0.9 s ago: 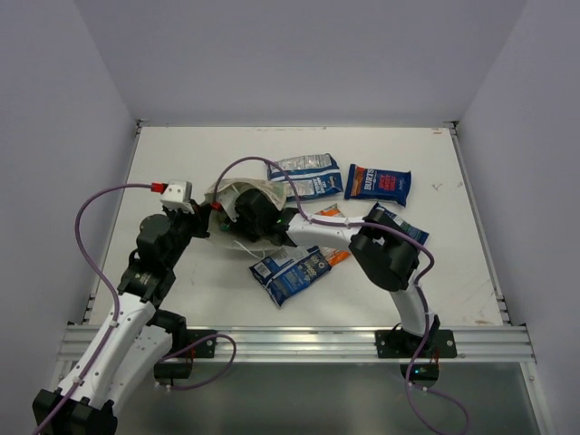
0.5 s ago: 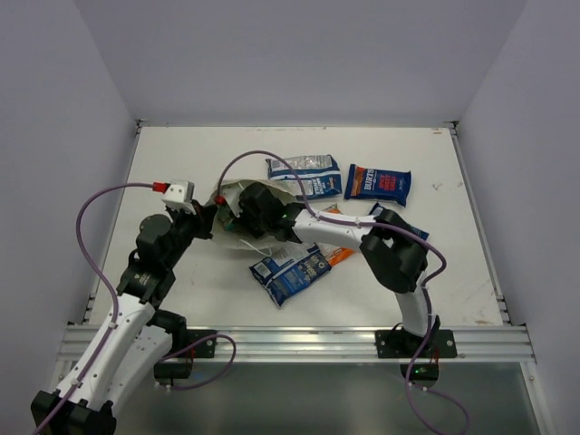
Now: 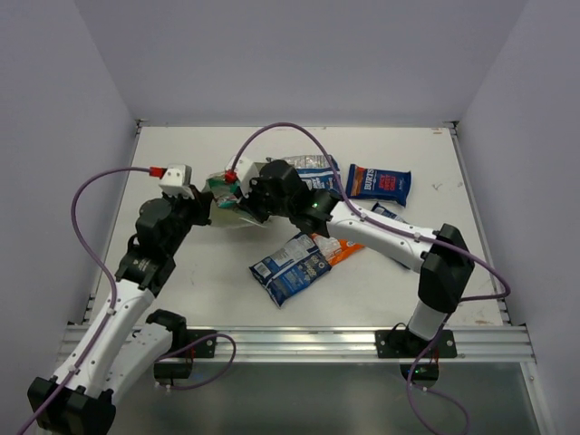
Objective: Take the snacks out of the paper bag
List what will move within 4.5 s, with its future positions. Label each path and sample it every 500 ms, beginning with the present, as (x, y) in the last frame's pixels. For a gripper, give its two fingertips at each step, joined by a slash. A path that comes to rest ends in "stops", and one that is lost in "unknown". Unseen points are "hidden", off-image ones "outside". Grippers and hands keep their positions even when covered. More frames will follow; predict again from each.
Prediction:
paper bag: (239, 197) (238, 192) (198, 183) (177, 173) (178, 158) (182, 144) (183, 139) stops
teal snack packet: (227, 192) (224, 163) (260, 156) (273, 183) (265, 229) stops
robot's left gripper: (211, 193)/(211, 193) (203, 178)/(203, 178) (170, 158)/(170, 158) (127, 151)/(127, 151) (135, 128)/(135, 128) (136, 125)/(149, 117) (117, 124)/(146, 108) (86, 123)/(132, 114) (79, 189)/(125, 176) (93, 193)/(137, 181)
robot's right gripper: (240, 206)/(241, 205) (241, 175)/(242, 173) (290, 151)/(290, 150) (277, 205)/(277, 205) (254, 229)/(274, 205) (277, 212)/(303, 185) (304, 194)/(337, 171) (423, 155)/(471, 152) (495, 189)/(541, 192) (488, 206)/(529, 206)

